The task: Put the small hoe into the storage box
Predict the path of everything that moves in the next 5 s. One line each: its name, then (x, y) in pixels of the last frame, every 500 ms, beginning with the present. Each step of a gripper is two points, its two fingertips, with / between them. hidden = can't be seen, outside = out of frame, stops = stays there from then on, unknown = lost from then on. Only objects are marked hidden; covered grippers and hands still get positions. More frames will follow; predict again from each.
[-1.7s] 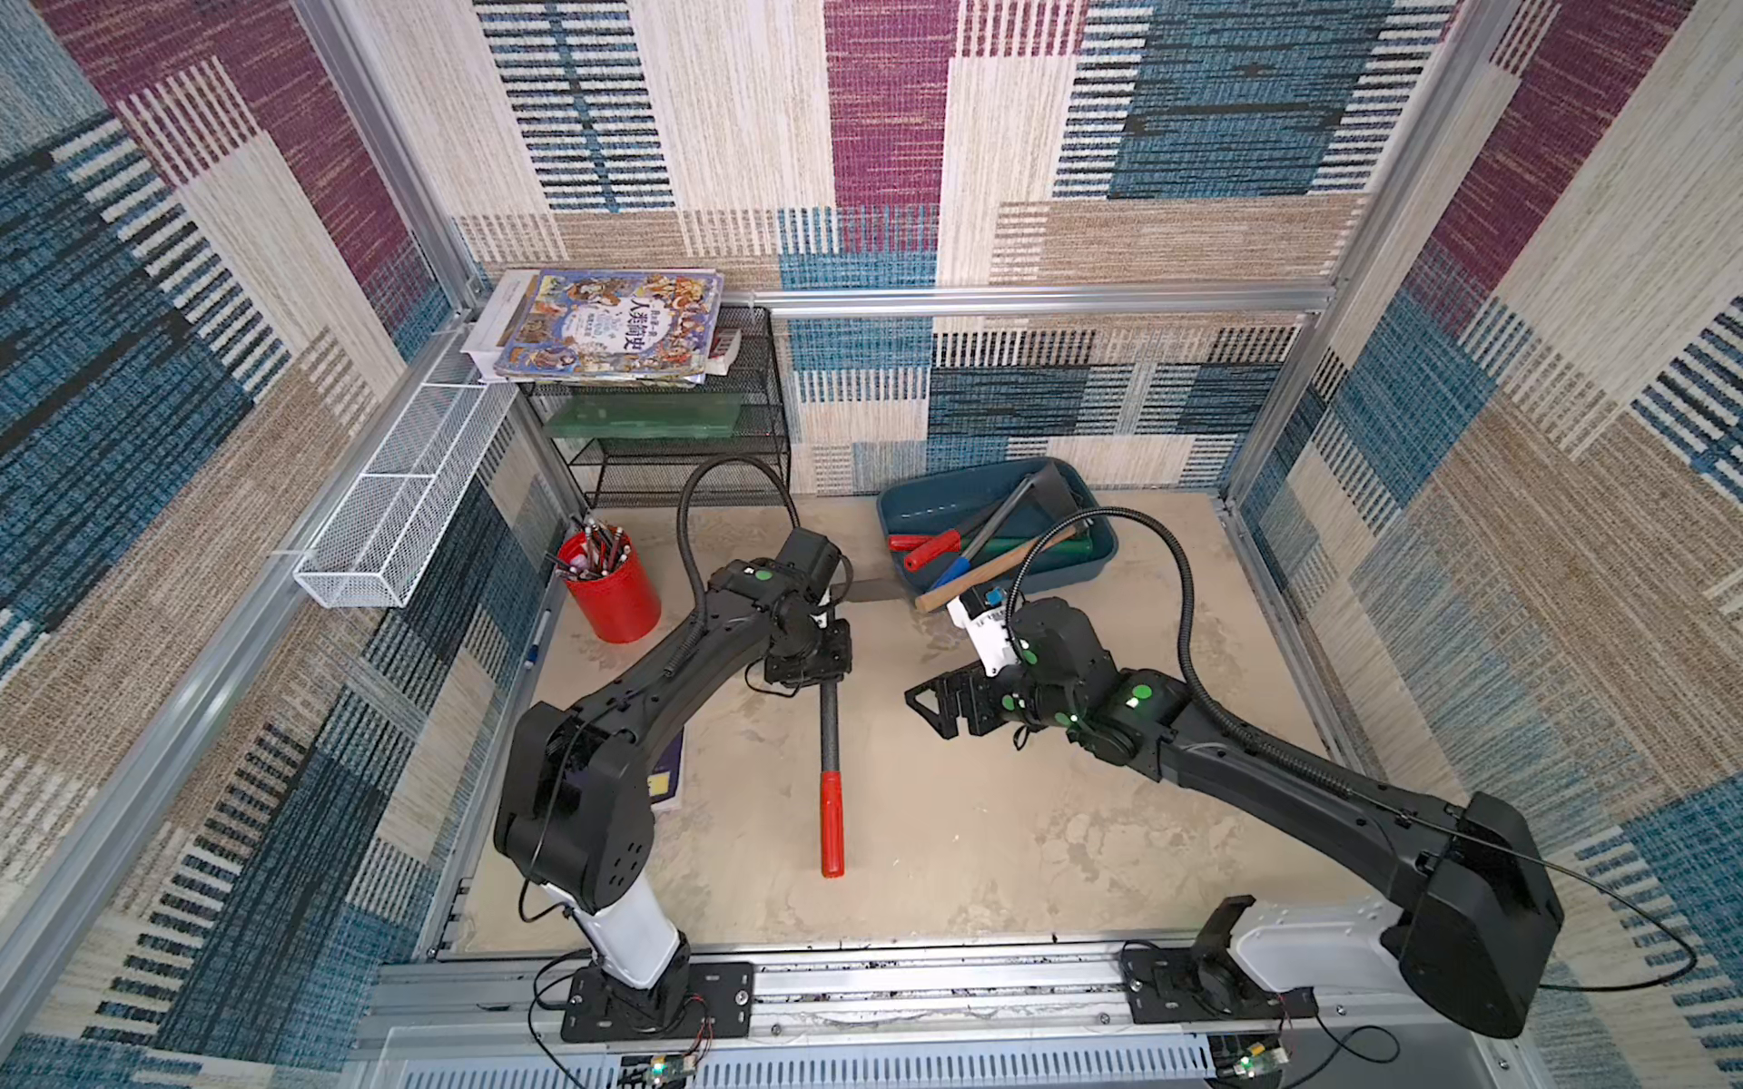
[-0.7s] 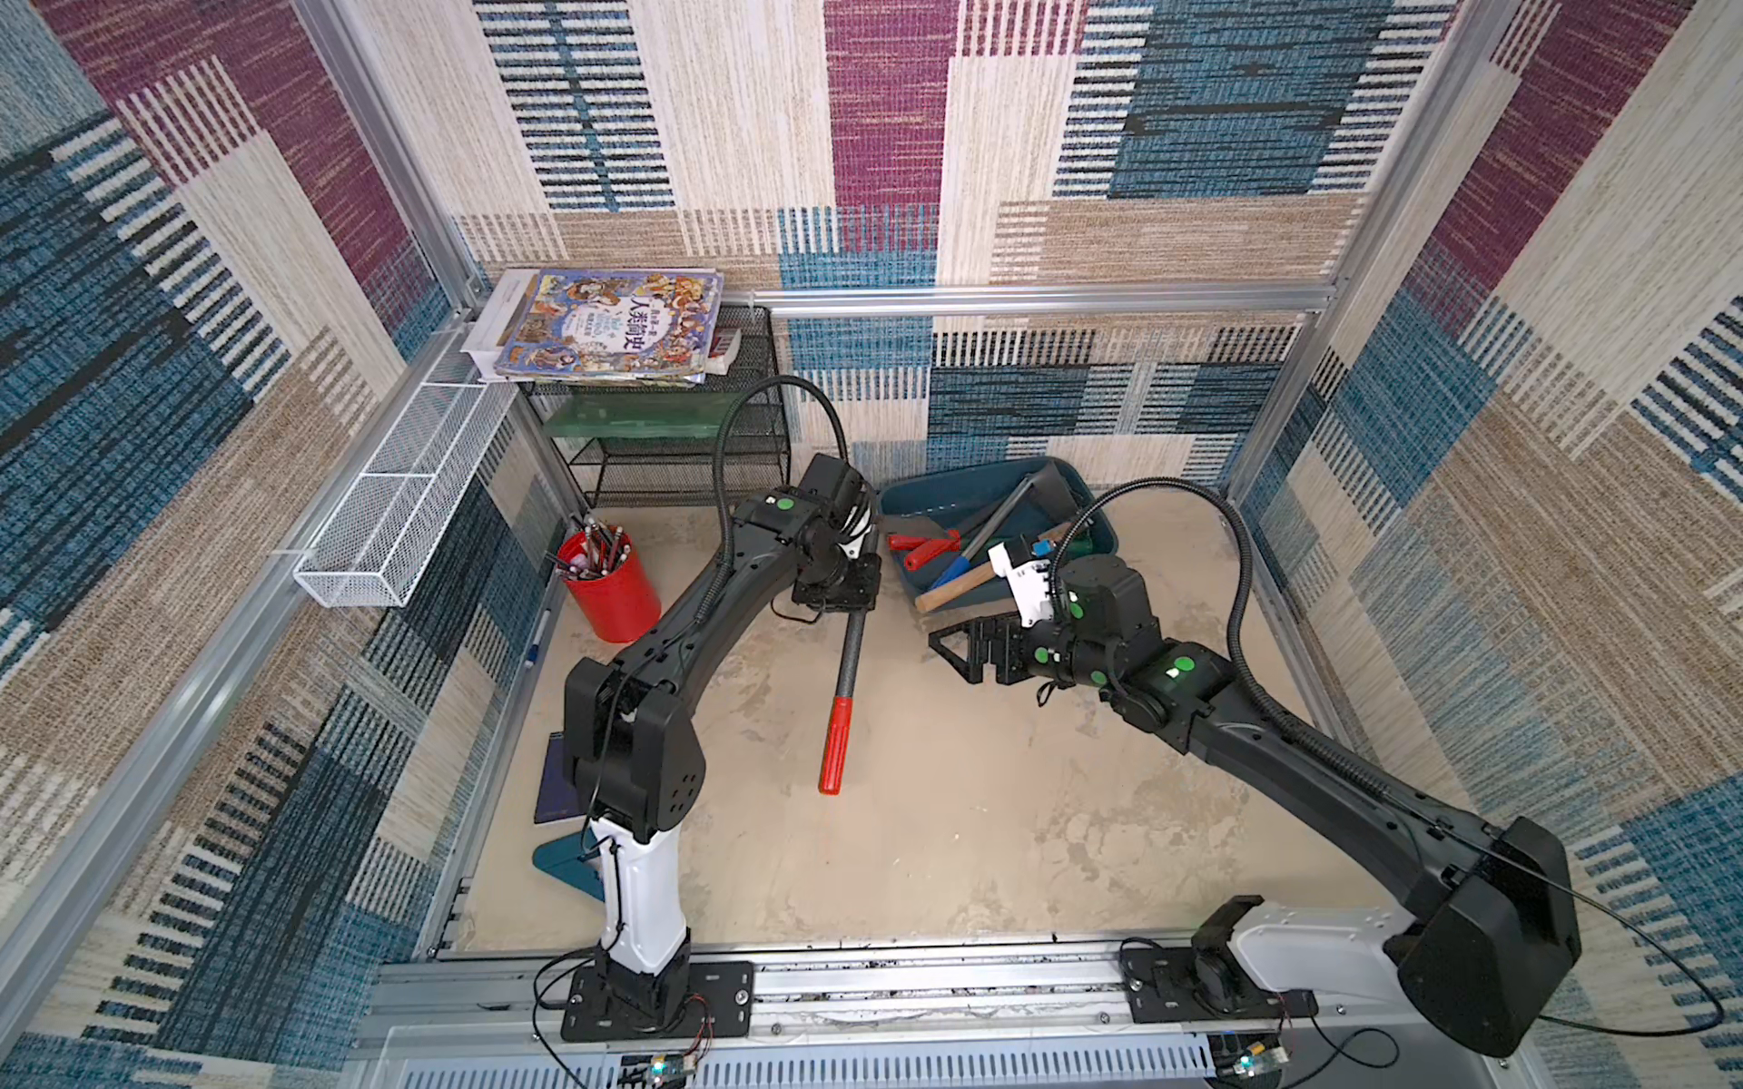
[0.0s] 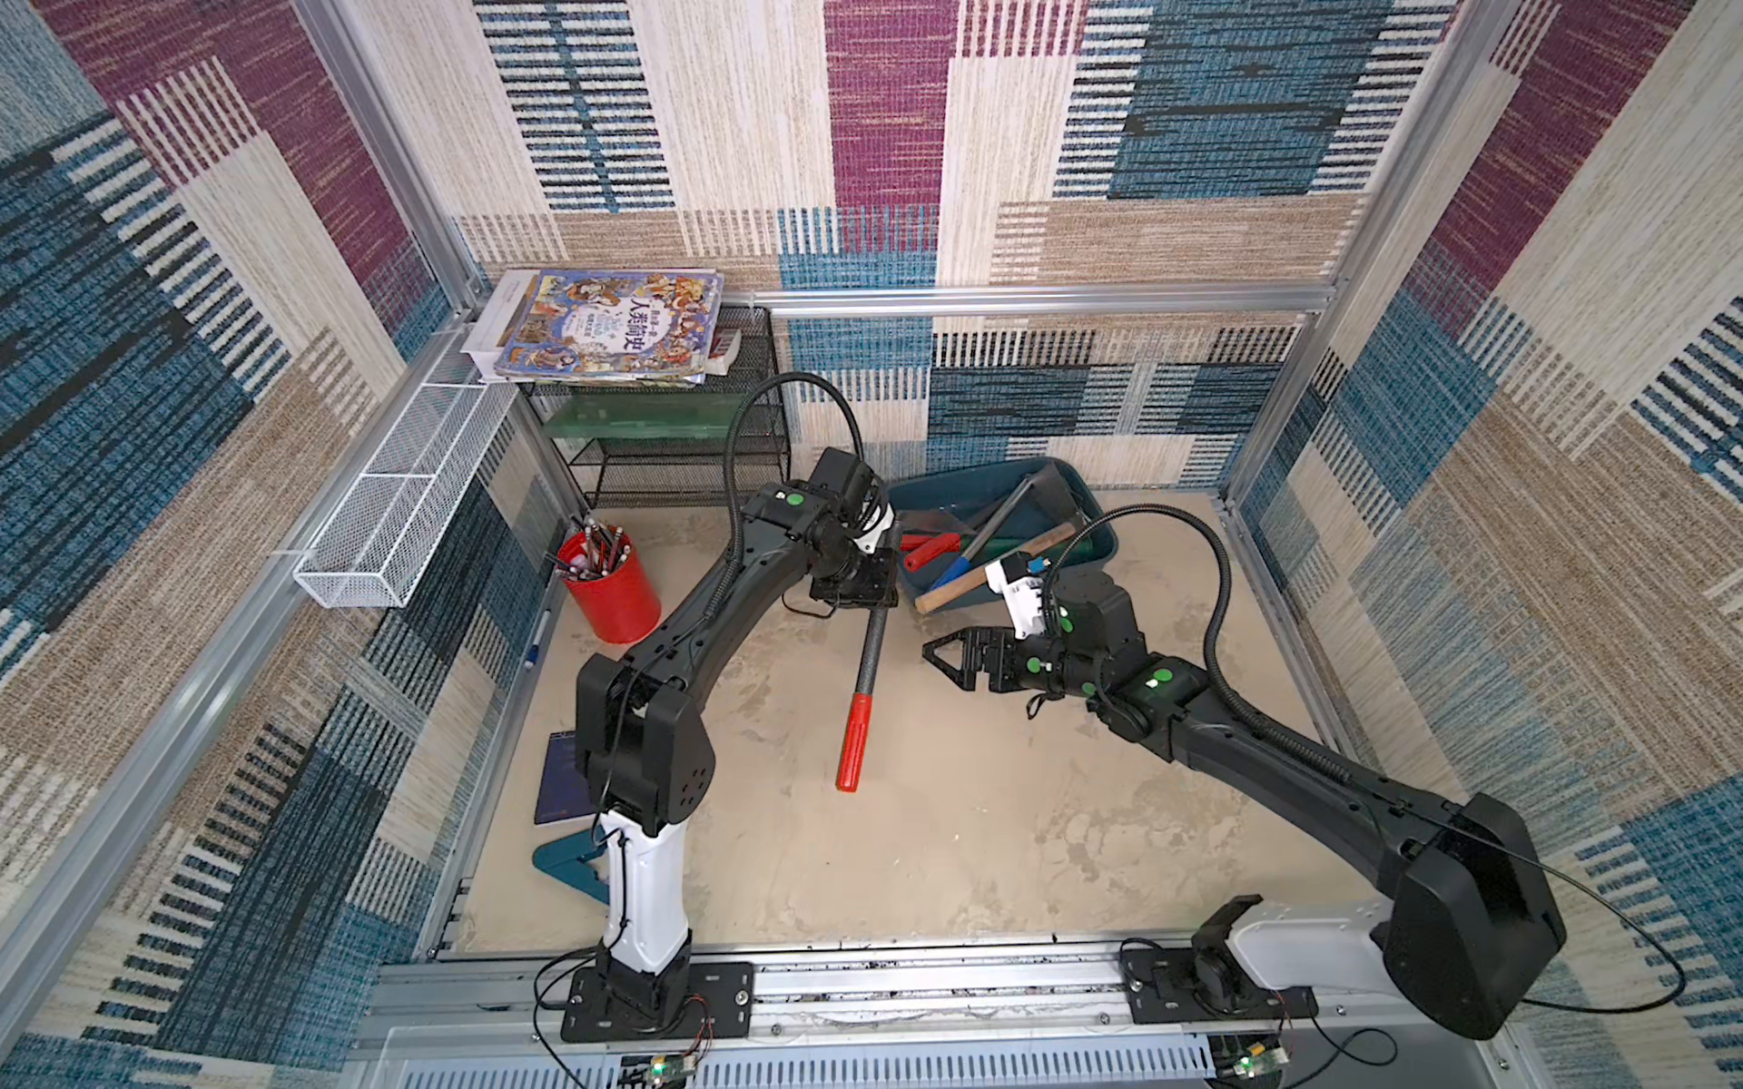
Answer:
small hoe with red grip: (877, 645) (884, 649) (892, 654) (897, 656) (904, 655) (910, 653) (913, 655) (918, 656) (928, 642) (940, 623) (959, 599)
robot's right gripper: (924, 651)/(966, 650) (901, 668)/(936, 670) (863, 678)/(895, 680) (865, 665)/(890, 667) (871, 661)/(887, 662) (879, 660)/(890, 662) (885, 662)/(897, 664) (892, 660)/(903, 662) (895, 654)/(907, 657) (909, 631)/(920, 636) (930, 602)/(940, 609)

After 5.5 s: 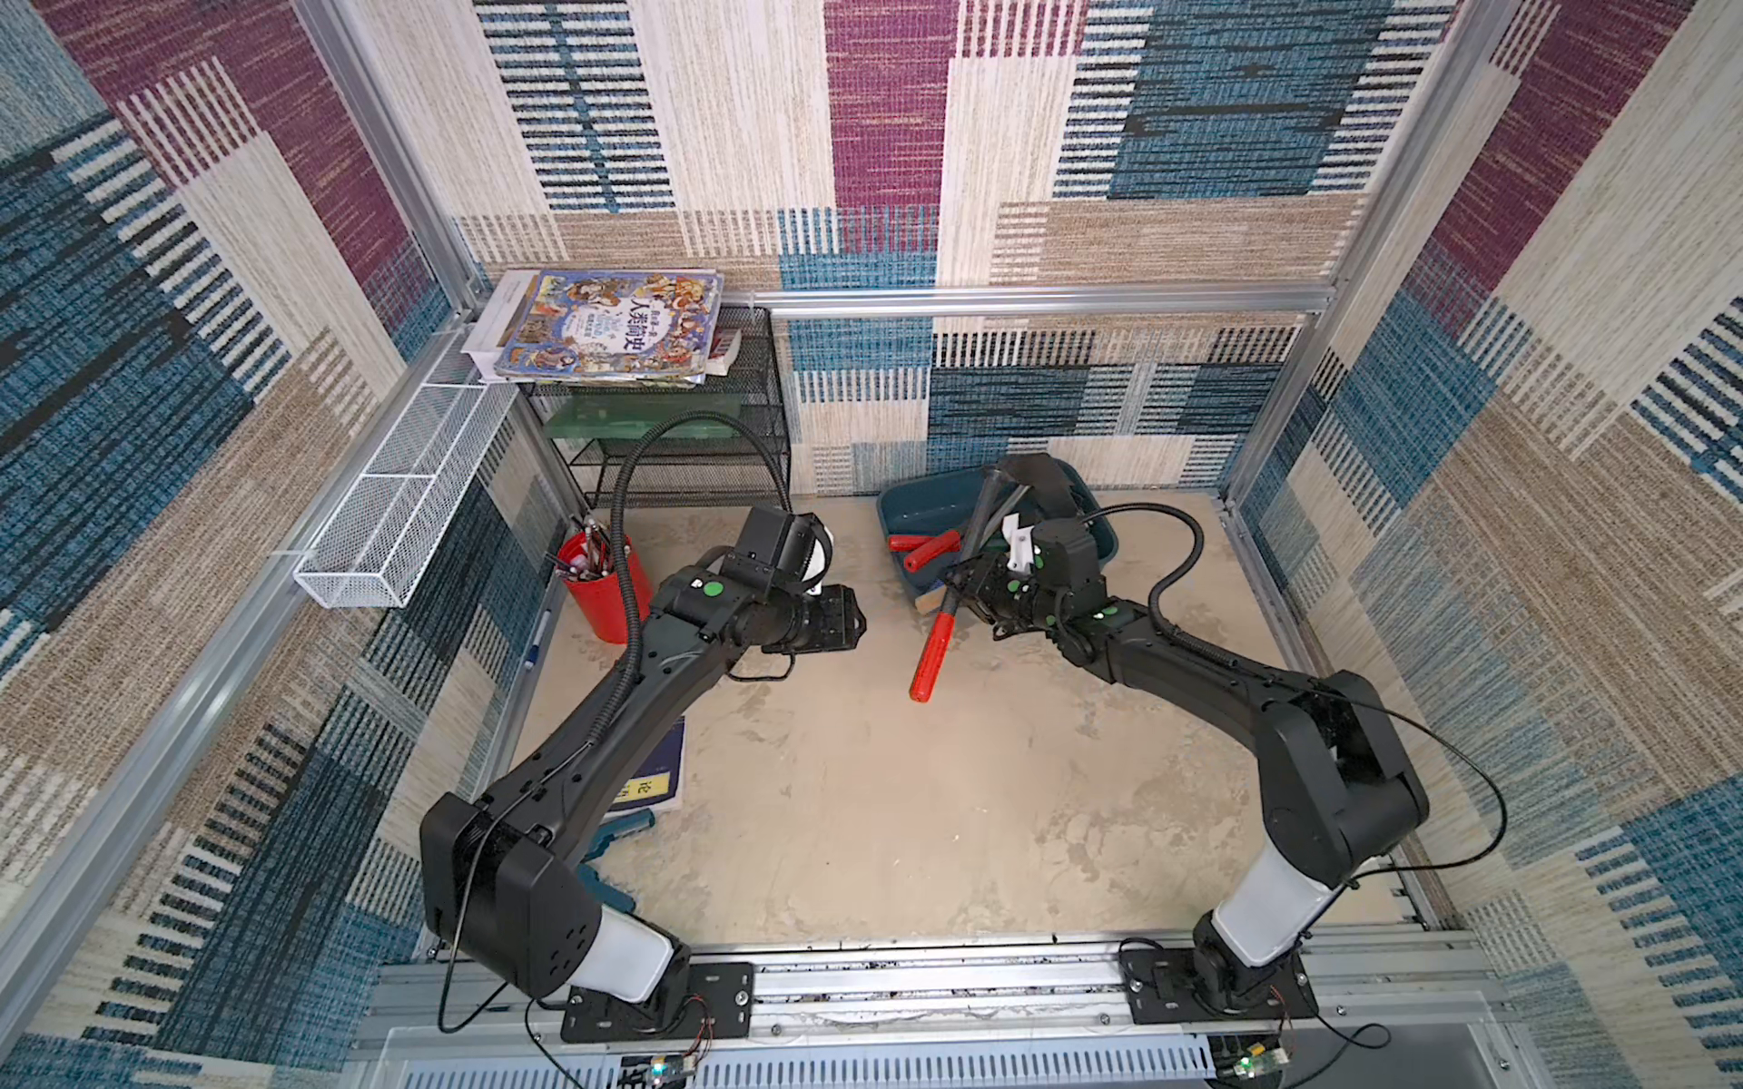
small hoe with red grip: (970, 572) (980, 547) (987, 529) (985, 517) (982, 505) (980, 493) (980, 496) (980, 500) (979, 504) (971, 505) (963, 504)
robot's left gripper: (831, 629)/(866, 625) (825, 640)/(866, 636) (820, 648)/(864, 643) stops
robot's right gripper: (940, 571)/(948, 581) (951, 542)/(956, 554) (957, 511)/(959, 524) (957, 503)/(957, 515) (955, 488)/(953, 501) (951, 474)/(949, 487) (952, 480)/(950, 493) (955, 470)/(953, 493) (956, 475)/(956, 501) (963, 457)/(967, 494) (967, 461)/(977, 501)

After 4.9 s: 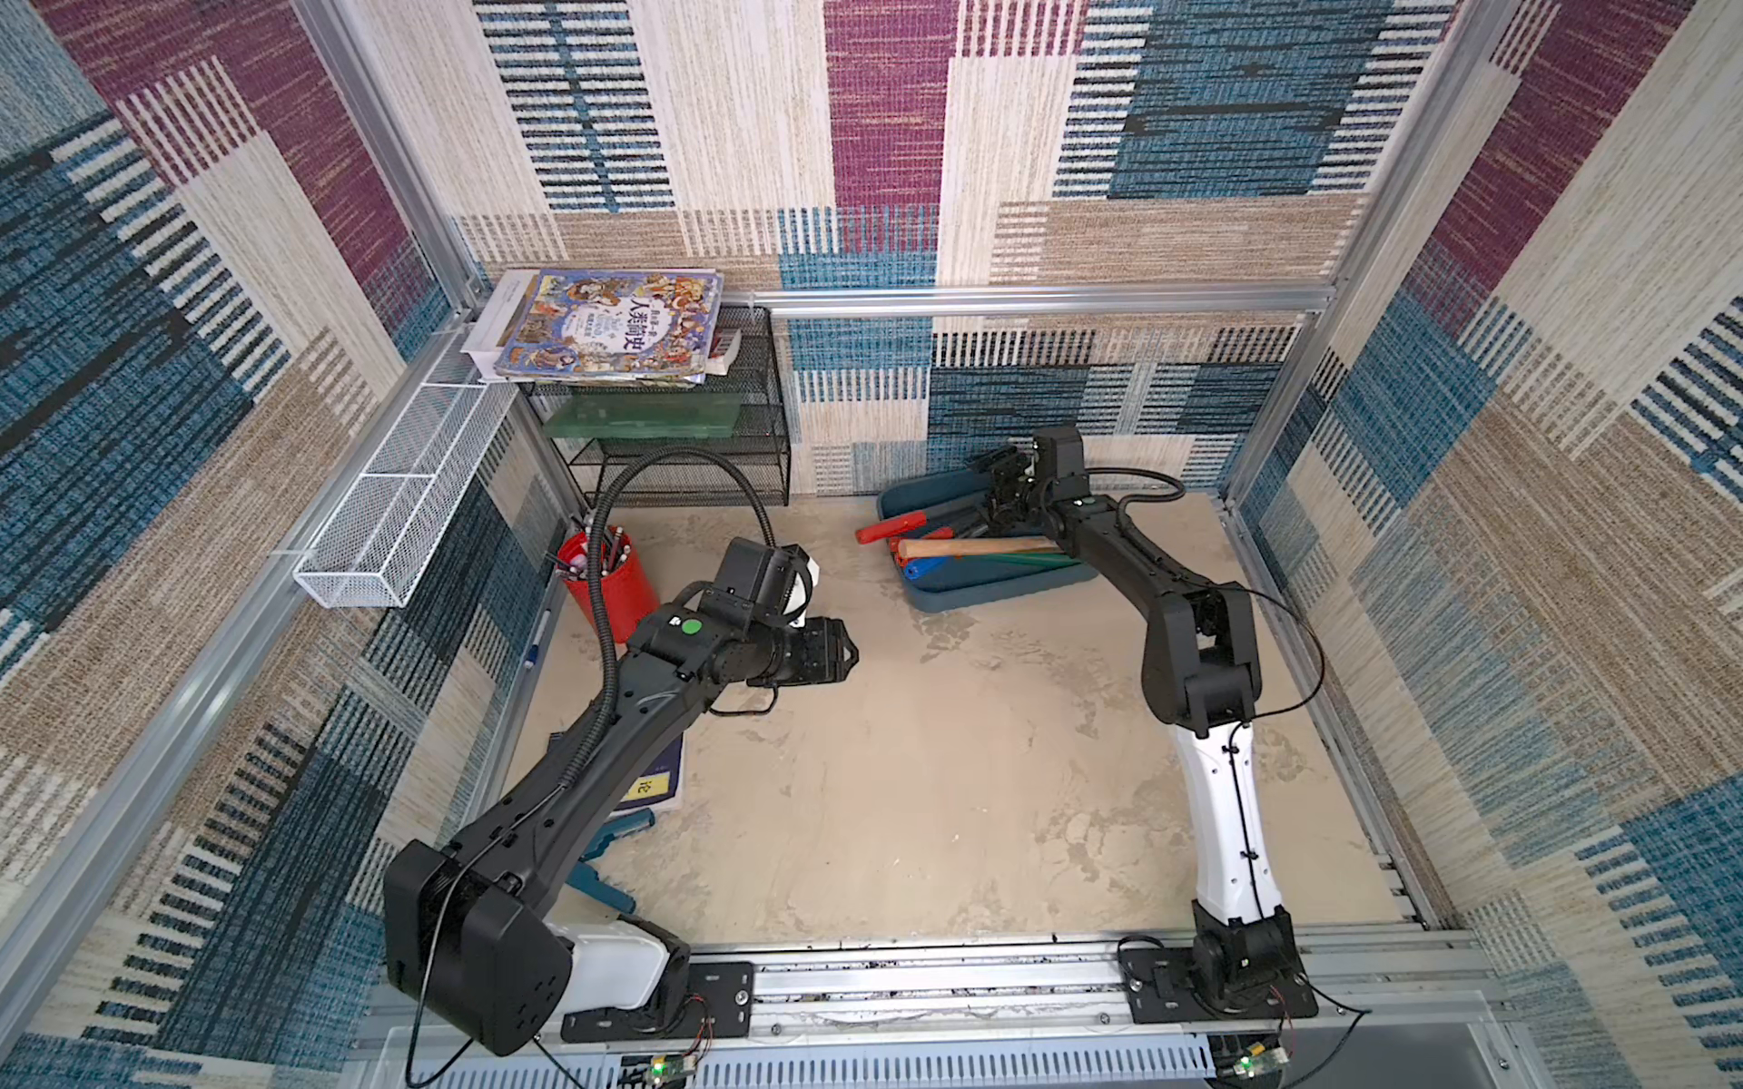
robot's left gripper: (815, 660)/(857, 655) (815, 661)/(857, 656) (810, 660)/(854, 655) (796, 662)/(843, 658) (772, 657)/(844, 653) (751, 658)/(825, 655) (731, 652)/(805, 659) (697, 651)/(768, 661) (673, 659)/(742, 664) stops
robot's right gripper: (967, 460)/(976, 500) (965, 461)/(976, 500) (981, 461)/(998, 503) (1005, 484)/(1035, 532) (1016, 510)/(1057, 551) (1037, 550)/(1088, 583) (1068, 583)/(1127, 610) (1083, 604)/(1149, 619) (1104, 621)/(1172, 633) (1128, 628)/(1196, 639) (1134, 627)/(1202, 637)

